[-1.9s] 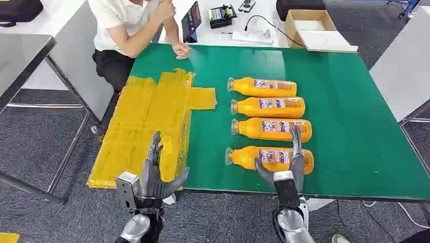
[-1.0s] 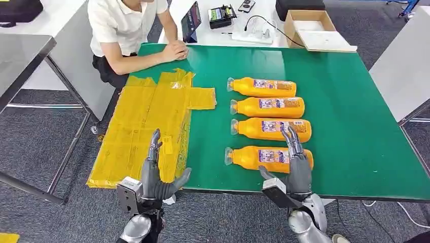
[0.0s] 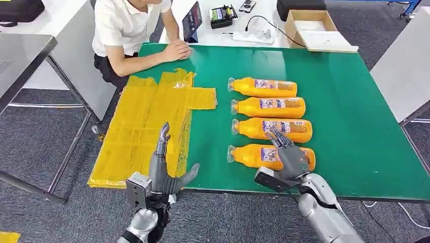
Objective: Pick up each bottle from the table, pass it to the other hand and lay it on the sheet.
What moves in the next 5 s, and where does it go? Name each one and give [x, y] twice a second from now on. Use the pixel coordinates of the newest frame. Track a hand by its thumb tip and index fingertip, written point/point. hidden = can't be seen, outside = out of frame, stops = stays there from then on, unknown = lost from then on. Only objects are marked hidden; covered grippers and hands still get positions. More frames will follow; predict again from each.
orange bottle: [273, 157] [273, 157] [274, 157] [274, 157] [272, 151] [265, 145] [231, 142] [188, 152] [187, 156] [187, 159] [188, 166]
left robot hand: [198, 164]/[167, 123] [207, 170]/[181, 128] [212, 175]/[188, 133] [211, 176]/[188, 134] [211, 173]/[186, 132] [207, 167]/[181, 128] [210, 177]/[197, 144] [207, 177]/[190, 149] [203, 172]/[183, 143] [200, 167]/[179, 132] [190, 162]/[181, 138]
right robot hand: [261, 168]/[269, 131] [266, 169]/[272, 135] [273, 172]/[279, 139] [278, 173]/[283, 143] [279, 171]/[285, 143] [272, 170]/[279, 144] [232, 171]/[243, 141] [199, 189]/[204, 150] [197, 187]/[204, 153] [197, 188]/[204, 155] [199, 193]/[203, 151]

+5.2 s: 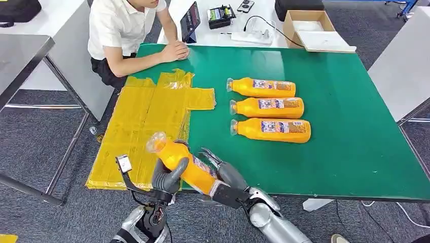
orange bottle: [189, 169] [185, 172] [175, 165] [149, 125] [158, 104] [150, 121] [143, 139] [144, 143] [148, 145] stops
left robot hand: [186, 159]/[183, 142] [182, 158]/[178, 142] [178, 153]/[168, 137] [163, 123]/[142, 106] [168, 114]/[162, 86] [168, 131]/[165, 105] [168, 148]/[167, 124] [177, 154]/[181, 128] [187, 158]/[199, 128] [200, 154]/[196, 109] [195, 148]/[180, 102]
right robot hand: [200, 195]/[202, 149] [196, 188]/[205, 139] [206, 179]/[221, 128] [236, 171]/[255, 115] [254, 176]/[257, 113] [251, 176]/[252, 113] [248, 176]/[248, 113] [248, 176]/[251, 112] [250, 177]/[257, 112] [251, 180]/[258, 117] [245, 177]/[257, 122]

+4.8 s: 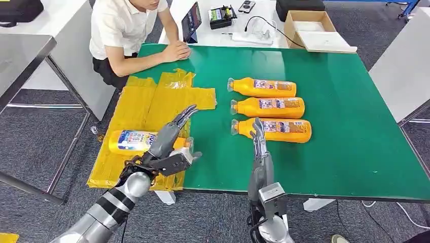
orange bottle: [149, 143] [149, 143] [149, 143] [149, 143] [149, 143] [159, 101] [165, 76] stops
orange bottle: [273, 130] [273, 130] [277, 132] [282, 138] stops
left robot hand: [201, 154]/[196, 105] [187, 140]/[156, 96] [191, 155]/[157, 110] [198, 161]/[163, 113] [202, 162]/[169, 114] [203, 168]/[171, 119] [202, 173]/[171, 124] [200, 176]/[170, 128] [200, 176]/[172, 128] [201, 172]/[173, 124] [200, 168]/[173, 121]
right robot hand: [251, 183]/[257, 118] [237, 168]/[259, 127] [261, 157]/[276, 121] [262, 151]/[273, 122] [255, 149]/[267, 123] [252, 154]/[263, 123] [255, 156]/[267, 123] [267, 156]/[282, 124] [279, 155]/[295, 124] [287, 155]/[303, 128] [289, 158]/[302, 133]
human hand on the left: [183, 44]/[190, 50] [187, 49]/[195, 55] [225, 101]/[231, 109] [221, 118]/[228, 126] [158, 126]/[153, 144] [169, 75]/[171, 86] [179, 47]/[186, 54] [184, 53]/[192, 58] stops

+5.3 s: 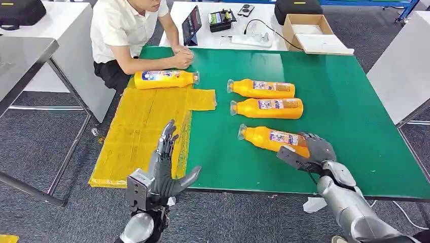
orange bottle: [281, 142] [234, 129] [217, 131] [206, 144] [194, 157] [186, 162] [184, 154] [181, 152] [169, 149] [156, 140] [151, 140]
left robot hand: [200, 167]/[173, 119] [185, 168]/[174, 142] [187, 175]/[170, 138] [188, 171]/[171, 134] [188, 167]/[172, 130] [192, 165]/[174, 130] [199, 165]/[176, 137] [194, 160]/[172, 139] [182, 158]/[158, 137] [164, 155]/[149, 126] [160, 154]/[157, 126]
right robot hand: [290, 160]/[302, 134] [242, 158]/[251, 130] [226, 159]/[236, 130] [217, 172]/[225, 141] [207, 184]/[214, 152] [200, 190]/[206, 157] [196, 187]/[204, 152] [194, 190]/[199, 146] [203, 198]/[206, 139] [228, 192]/[228, 130] [230, 186]/[227, 124]

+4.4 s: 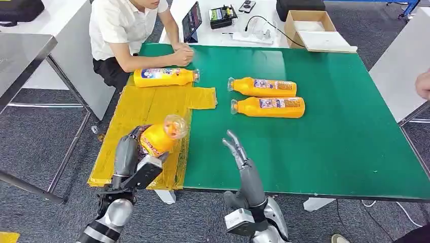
orange bottle: [157, 140] [152, 140] [147, 140] [148, 139] [148, 139] [148, 139] [148, 139] [148, 139] [148, 139] [144, 117] [154, 93]
orange bottle: [269, 107] [269, 107] [269, 107] [269, 107] [269, 107] [269, 107] [273, 118] [279, 130] [284, 143] [279, 139] [278, 139]
left robot hand: [165, 155]/[148, 126] [161, 154]/[156, 126] [156, 154]/[163, 126] [172, 150]/[174, 116] [181, 145]/[177, 106] [172, 137]/[144, 98] [178, 146]/[145, 103] [189, 159]/[157, 113] [199, 173]/[168, 122] [201, 176]/[170, 125] [201, 178]/[169, 124]
right robot hand: [227, 193]/[228, 131] [230, 187]/[227, 125] [232, 181]/[227, 119] [230, 181]/[223, 120] [229, 182]/[225, 121] [227, 179]/[241, 129] [238, 165]/[254, 124] [251, 150]/[266, 115] [265, 134]/[278, 106] [263, 146]/[270, 125] [258, 142]/[269, 112]
human hand on the left: [186, 51]/[193, 56] [185, 52]/[192, 56] [183, 52]/[191, 57] [185, 52]/[192, 56] [185, 51]/[192, 56] [183, 42]/[191, 47] [186, 65]/[189, 73] [191, 96]/[188, 109] [196, 128]/[187, 145] [180, 116]/[171, 124] [187, 89]/[184, 98]

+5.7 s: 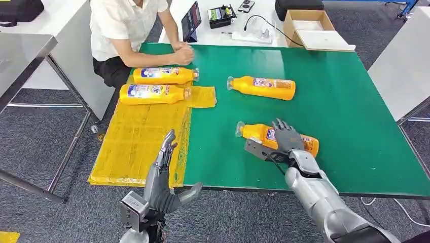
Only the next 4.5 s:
orange bottle: [279, 139] [279, 139] [279, 139] [279, 139] [280, 138] [270, 140] [257, 141] [243, 143] [189, 154] [173, 161]
left robot hand: [201, 183]/[173, 130] [201, 186]/[173, 133] [201, 186]/[173, 135] [201, 186]/[174, 133] [201, 183]/[176, 132] [195, 180]/[172, 135] [188, 177]/[166, 139] [181, 175]/[161, 142] [183, 171]/[159, 139] [189, 178]/[171, 135]
right robot hand: [263, 147]/[272, 122] [272, 150]/[284, 124] [277, 152]/[291, 125] [280, 154]/[291, 131] [283, 154]/[294, 133] [271, 158]/[283, 136] [255, 163]/[270, 140] [240, 168]/[256, 144] [195, 184]/[204, 150] [186, 194]/[191, 157]

